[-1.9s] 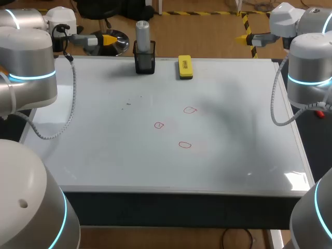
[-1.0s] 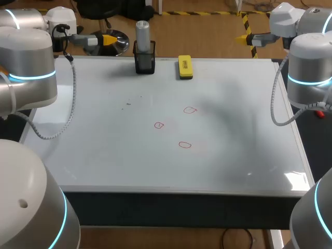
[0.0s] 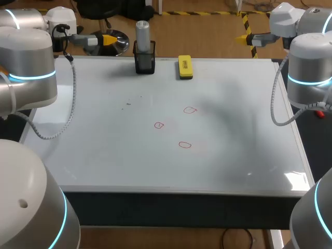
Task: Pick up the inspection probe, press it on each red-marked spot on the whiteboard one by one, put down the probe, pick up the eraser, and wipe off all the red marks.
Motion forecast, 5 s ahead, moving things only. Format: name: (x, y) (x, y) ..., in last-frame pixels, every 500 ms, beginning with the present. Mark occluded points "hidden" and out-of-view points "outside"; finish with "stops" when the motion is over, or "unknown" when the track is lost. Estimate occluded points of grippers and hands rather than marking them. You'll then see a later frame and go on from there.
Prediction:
robot's left gripper: (98, 33) (98, 33) (102, 28) (114, 18) (127, 16) (134, 22) (136, 27) (142, 32) (144, 33) (147, 36) (149, 38)

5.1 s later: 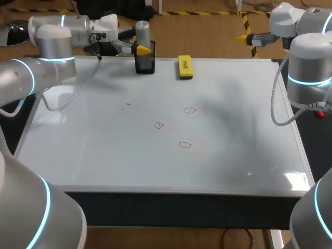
gray inspection probe: (144, 45) (144, 45) (144, 43) (145, 36) (142, 27) (138, 21) (131, 19) (122, 27) (122, 28) (124, 32) (131, 47)
robot's left gripper: (150, 38) (149, 38) (149, 36) (152, 28) (147, 17) (144, 11) (137, 9) (130, 18) (129, 19) (131, 20) (138, 38)

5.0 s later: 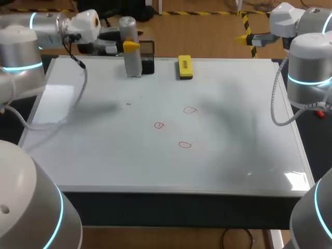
gray inspection probe: (131, 47) (137, 64) (130, 71) (122, 69) (118, 64) stops
robot's left gripper: (138, 38) (143, 55) (135, 61) (128, 60) (123, 54) stops
robot's right gripper: (252, 28) (252, 28) (252, 28) (252, 28) (252, 28) (244, 24) (226, 9) (208, 6) (197, 19) (192, 26) (192, 30)

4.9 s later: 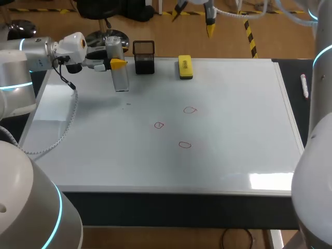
robot's right gripper: (192, 29) (190, 35) (191, 42) (189, 48) (188, 49) (187, 49) (184, 63) (186, 68) stops

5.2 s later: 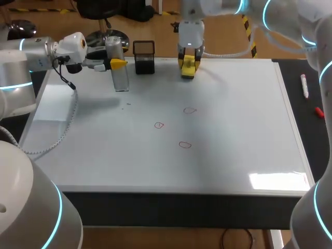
gray inspection probe: (118, 64) (118, 64) (118, 64) (118, 64) (118, 64) (118, 64) (118, 64) (118, 64) (118, 64) (130, 66) (143, 77)
yellow whiteboard eraser: (188, 67) (202, 59) (219, 55) (225, 63) (226, 70) (231, 76) (240, 75) (244, 75) stops
robot's left gripper: (123, 55) (123, 55) (123, 55) (123, 55) (123, 55) (123, 55) (123, 55) (123, 55) (123, 55) (135, 56) (157, 68)
robot's right gripper: (190, 66) (204, 57) (221, 54) (227, 63) (226, 71) (233, 74) (243, 73) (247, 73) stops

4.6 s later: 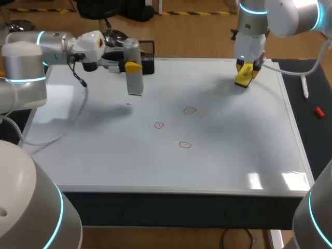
gray inspection probe: (133, 67) (145, 80) (156, 93) (159, 100) (159, 101) (159, 100) (154, 89) (140, 76) (123, 65) (118, 62) (112, 59)
robot's left gripper: (140, 58) (159, 69) (165, 86) (166, 92) (166, 94) (166, 94) (162, 80) (147, 64) (128, 55) (118, 47) (114, 47)

